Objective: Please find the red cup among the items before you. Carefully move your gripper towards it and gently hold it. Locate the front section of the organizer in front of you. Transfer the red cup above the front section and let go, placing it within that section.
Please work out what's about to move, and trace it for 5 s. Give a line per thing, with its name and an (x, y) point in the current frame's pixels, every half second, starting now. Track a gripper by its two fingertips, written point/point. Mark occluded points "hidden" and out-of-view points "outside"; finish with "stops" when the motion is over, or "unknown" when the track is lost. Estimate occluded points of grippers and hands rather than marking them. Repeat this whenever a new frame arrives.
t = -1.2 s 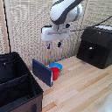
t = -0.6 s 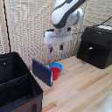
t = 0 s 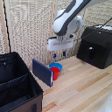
red cup: (55, 73) (55, 73) (55, 73) (56, 71) (57, 70) (59, 61) (58, 51) (50, 49) (38, 53) (26, 56) (16, 70)
gripper: (65, 55)/(56, 57) (64, 64)/(56, 66) (65, 72)/(57, 74) (63, 74)/(59, 75) (62, 71)/(62, 71) (64, 61)/(64, 61) (63, 51)/(63, 51) (56, 46)/(55, 46) (44, 48)/(44, 48) (32, 55)/(32, 55) (23, 68)/(23, 68)

